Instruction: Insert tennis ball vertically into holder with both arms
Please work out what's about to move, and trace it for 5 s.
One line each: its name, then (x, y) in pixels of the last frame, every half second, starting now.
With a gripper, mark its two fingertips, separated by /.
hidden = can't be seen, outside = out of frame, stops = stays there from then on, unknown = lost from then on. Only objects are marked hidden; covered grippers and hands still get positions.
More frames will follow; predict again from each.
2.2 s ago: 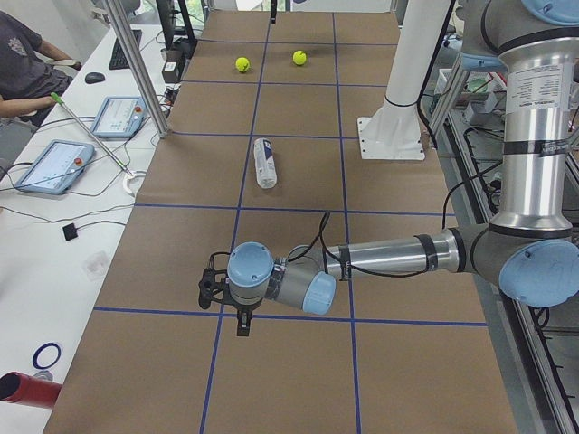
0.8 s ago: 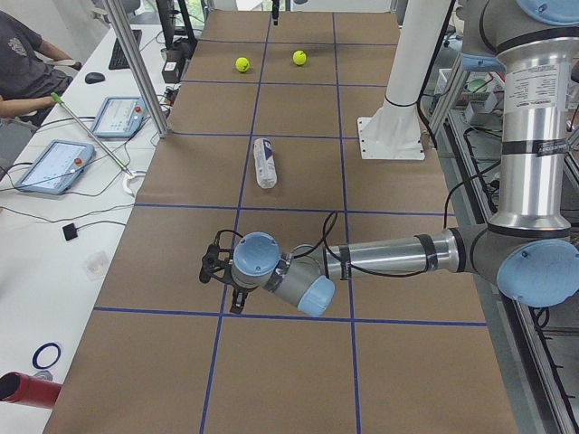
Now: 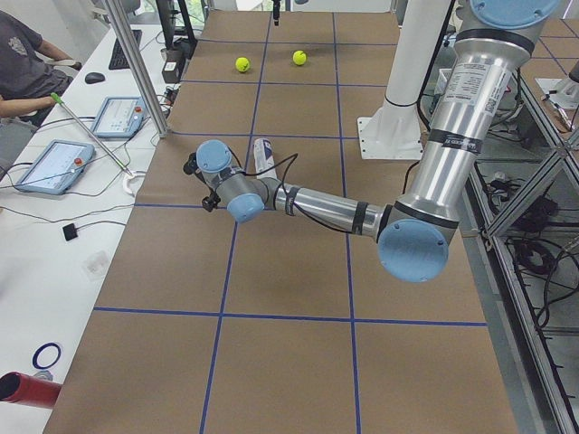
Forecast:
robot's left gripper: (216, 205)/(234, 186) (225, 174)/(242, 157) (236, 145)/(255, 131) (232, 131)/(253, 122) (237, 123)/(258, 118) (243, 128)/(264, 125) (251, 136)/(272, 133) (253, 136)/(274, 135) (253, 139)/(274, 138) (254, 142)/(274, 141) (254, 144)/(274, 143)

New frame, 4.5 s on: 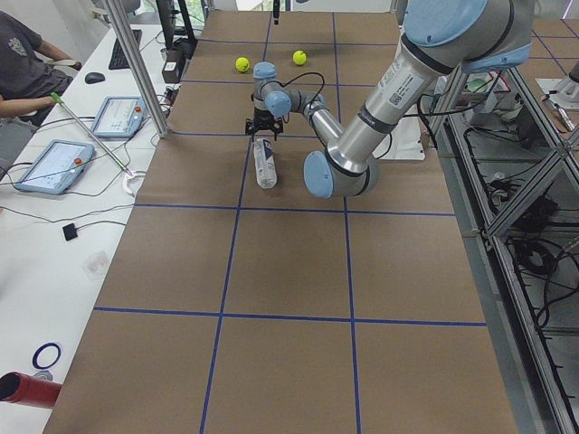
clear tennis ball can with white label: (265, 163) (265, 163) (265, 163) (265, 163) (264, 161) (260, 150) (255, 138) (255, 126) (256, 113) (262, 107) (271, 106)
robot's left gripper: (254, 142)/(274, 141) (254, 144)/(274, 143) (254, 145)/(274, 144) (252, 146)/(273, 145) (252, 147)/(272, 146) (252, 144)/(269, 144) (243, 120)/(260, 120) (238, 91)/(255, 88) (237, 82)/(254, 77) (248, 85)/(263, 79) (262, 89)/(277, 83)

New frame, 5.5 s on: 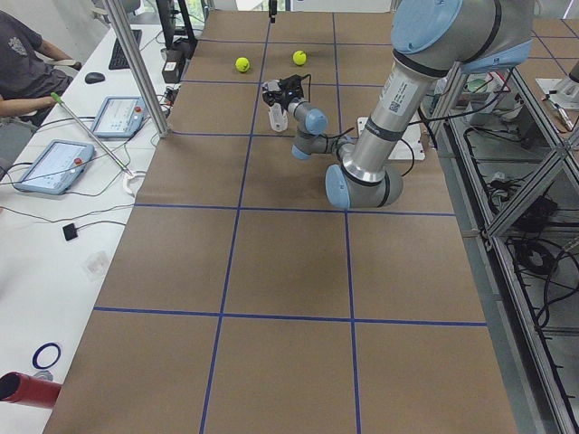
yellow tennis ball: (299, 58) (299, 58) (299, 58) (299, 58) (299, 58) (299, 58) (299, 57) (298, 56) (298, 55) (293, 55) (288, 56)
robot's right gripper: (273, 25)/(271, 20) (273, 27)/(270, 23) (273, 29)/(270, 24) (281, 36)/(279, 31) (293, 52)/(293, 45) (298, 60)/(298, 52) (299, 62)/(298, 53) (299, 63)/(298, 56) (297, 59)/(297, 54) (285, 51)/(287, 46) (282, 55)/(285, 50)

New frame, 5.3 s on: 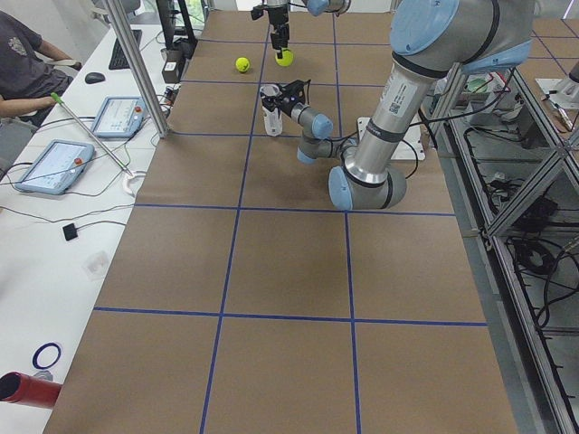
yellow tennis ball: (284, 57) (275, 64) (272, 69) (269, 74) (270, 79) (272, 83) (273, 86) (274, 89) (275, 91) (276, 104) (276, 118)
robot's right gripper: (280, 60)/(285, 55) (271, 66)/(277, 62) (263, 72)/(270, 67) (263, 77)/(270, 72) (266, 82)/(273, 78) (267, 85)/(274, 80) (268, 89)/(275, 84) (270, 91)/(277, 86) stops

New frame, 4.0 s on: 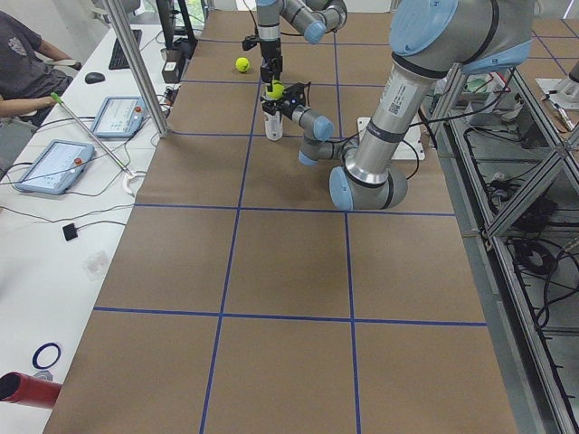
yellow tennis ball: (275, 89) (276, 103) (276, 117) (277, 131) stops
robot's right gripper: (270, 92)/(277, 87) (270, 93)/(277, 87) (267, 93)/(276, 86) (266, 93)/(276, 86) (263, 80)/(272, 74) (248, 59)/(257, 52) (242, 56)/(250, 47) (243, 64)/(248, 54) (243, 67)/(248, 56) (243, 69)/(247, 58) (244, 69)/(246, 61)

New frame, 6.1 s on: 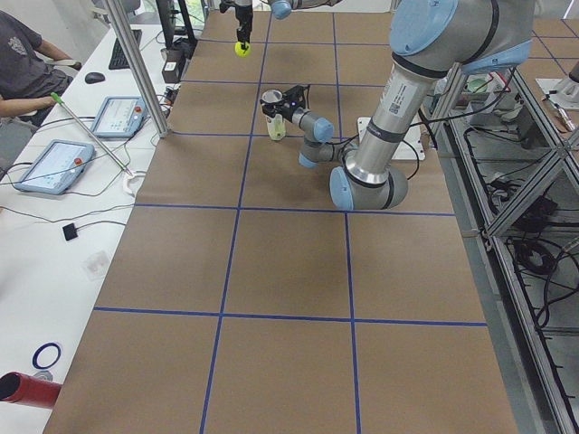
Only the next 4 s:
yellow tennis ball: (242, 49) (253, 59) (264, 70) (269, 81) (264, 89) (267, 87) (270, 96) (273, 108) (276, 119)
robot's right gripper: (245, 50)/(248, 45) (259, 55)/(265, 52) (271, 66)/(277, 63) (268, 82)/(274, 79) (263, 89)/(270, 86) (267, 85)/(274, 83) (269, 88)/(275, 85) (268, 87)/(278, 82) (265, 84)/(275, 80)

